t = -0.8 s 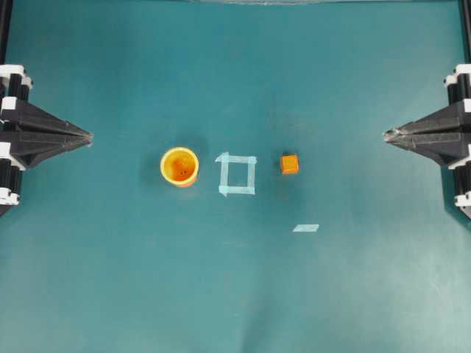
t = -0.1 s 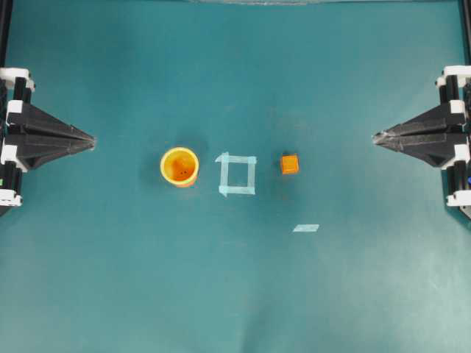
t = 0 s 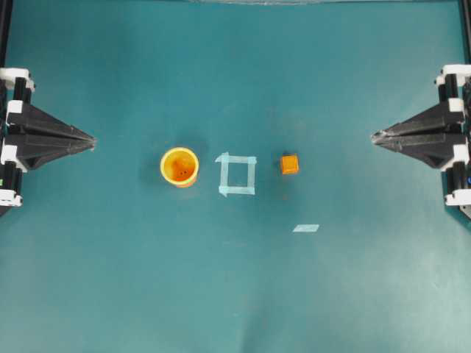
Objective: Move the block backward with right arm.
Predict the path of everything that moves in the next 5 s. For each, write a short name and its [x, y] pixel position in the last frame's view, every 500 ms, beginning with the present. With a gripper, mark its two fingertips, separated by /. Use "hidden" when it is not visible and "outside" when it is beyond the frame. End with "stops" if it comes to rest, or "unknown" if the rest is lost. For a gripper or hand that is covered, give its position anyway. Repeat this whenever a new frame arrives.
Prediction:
orange block: [289, 164] [289, 164] [289, 164] [289, 164] [289, 164] [289, 165] [288, 159] [291, 153] [294, 134] [293, 93] [292, 44]
robot's right gripper: [382, 155]/[380, 127] [351, 163]/[350, 112] [301, 164]/[303, 119] [284, 177]/[285, 131] [289, 188]/[288, 143] [289, 188]/[288, 147] [287, 179]/[287, 146] [292, 170]/[293, 134] [292, 166]/[294, 130] [288, 107]/[297, 74] [281, 54]/[296, 24]

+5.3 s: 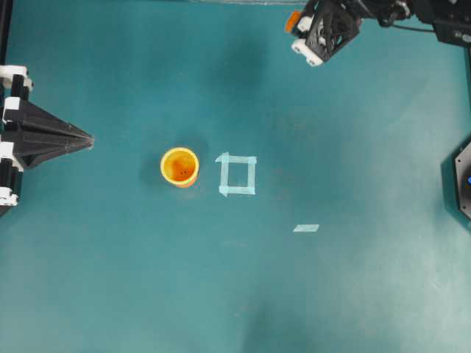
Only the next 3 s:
orange block: [295, 22] [299, 11] stops
robot's right gripper: [286, 33]/[303, 5] [291, 17]/outside stops

